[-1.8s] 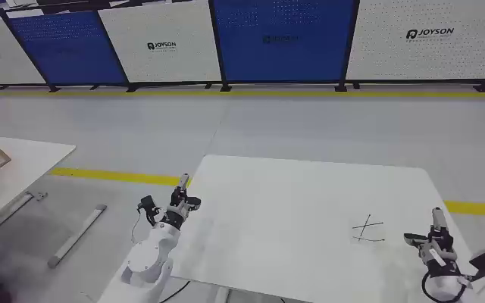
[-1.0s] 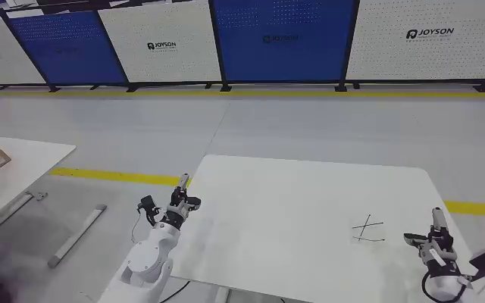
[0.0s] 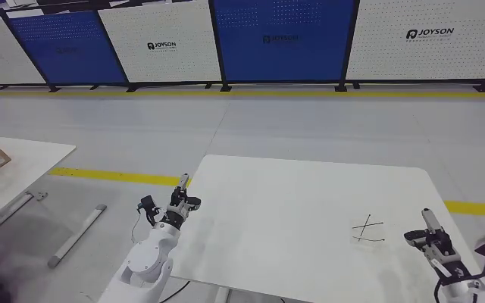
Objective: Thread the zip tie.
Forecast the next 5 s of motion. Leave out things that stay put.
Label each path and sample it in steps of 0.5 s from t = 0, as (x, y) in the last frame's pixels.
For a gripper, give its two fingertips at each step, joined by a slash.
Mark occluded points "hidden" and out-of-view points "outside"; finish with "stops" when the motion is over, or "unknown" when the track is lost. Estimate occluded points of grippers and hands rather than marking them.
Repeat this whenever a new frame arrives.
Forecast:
robot's right gripper: (427, 210)/(411, 231) (418, 211)/(408, 231) (395, 223)/(396, 242) (395, 223)/(396, 242) (407, 229)/(406, 247) (403, 233)/(409, 254) (402, 230)/(413, 249) (385, 226)/(411, 247) (382, 227)/(410, 250) (378, 231)/(412, 257) (378, 240)/(414, 260)

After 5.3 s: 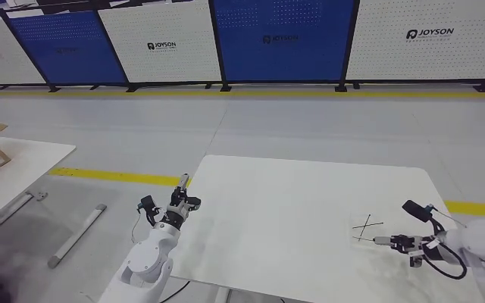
robot's right gripper: (374, 240)/(410, 259) (382, 230)/(413, 251) (375, 223)/(405, 247) (367, 226)/(399, 248) (371, 224)/(400, 247) (377, 231)/(393, 245) (377, 232)/(391, 244) (379, 235)/(387, 242) (382, 237)/(383, 238) (387, 234)/(387, 235) (391, 236)/(391, 236)

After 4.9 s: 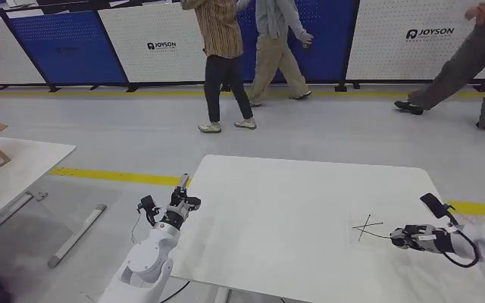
black zip tie: (374, 235) (371, 230) (360, 223) (357, 217) (352, 217) (343, 209) (337, 210) (335, 210) (334, 210) (333, 210) (323, 215)
robot's right gripper: (391, 236)/(391, 236) (387, 230)/(387, 230) (375, 224)/(375, 224) (371, 218)/(371, 218) (364, 217)/(364, 217) (358, 208)/(359, 208) (348, 208)/(349, 208) (349, 203)/(350, 203) (347, 206)/(347, 206) (348, 203)/(348, 203) (331, 211)/(332, 211)

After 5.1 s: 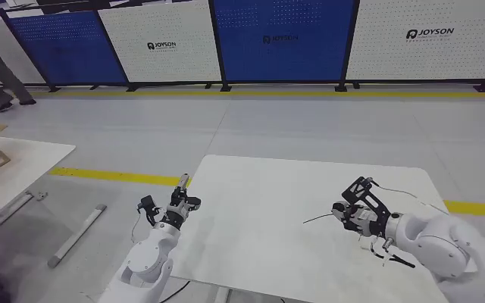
black zip tie: (321, 216) (321, 216) (321, 216) (320, 215) (311, 208) (296, 204) stops
robot's left gripper: (194, 198)/(185, 173) (210, 209)/(207, 176) (218, 213)/(217, 181) (243, 232)/(237, 194) (245, 233)/(239, 194) (244, 233)/(239, 194) (244, 233)/(239, 194) (244, 233)/(239, 194) (244, 233)/(239, 194) (265, 235)/(254, 192) (265, 235)/(254, 192)
robot's right gripper: (331, 211)/(332, 211) (331, 211)/(332, 211) (331, 211)/(332, 211) (331, 211)/(332, 211) (319, 201)/(319, 200) (303, 198)/(303, 198) stops

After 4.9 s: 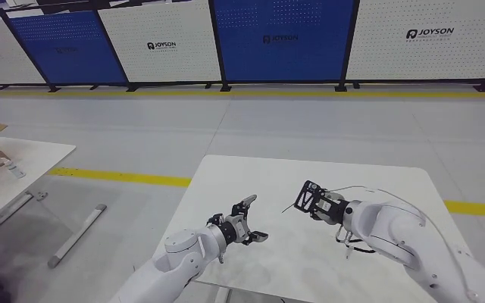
black zip tie: (296, 202) (296, 202) (296, 202) (295, 203) (291, 204) (289, 205) (289, 205) (289, 205) (289, 205) (285, 207) (278, 209)
robot's left gripper: (265, 235)/(254, 192) (265, 235)/(254, 192) (265, 235)/(254, 192) (265, 235)/(254, 192) (280, 242)/(265, 196) (286, 235)/(267, 190) (292, 234)/(273, 189) (296, 229)/(277, 187) (292, 211)/(287, 200) (290, 207)/(290, 206) (284, 205)/(284, 205)
robot's right gripper: (301, 198)/(302, 197) (301, 198)/(301, 197) (301, 198)/(301, 197) (301, 198)/(301, 197) (293, 201)/(293, 201) (292, 201)/(293, 201) (292, 201)/(293, 201) (292, 201)/(293, 201) (292, 201)/(293, 201) (292, 202)/(292, 201) (293, 217)/(312, 182)

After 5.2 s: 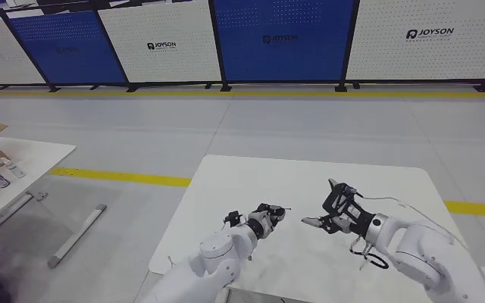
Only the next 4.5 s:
robot's right gripper: (302, 222)/(329, 183) (304, 225)/(329, 194) (313, 217)/(327, 208) (315, 216)/(324, 213) (320, 218)/(324, 220) stops

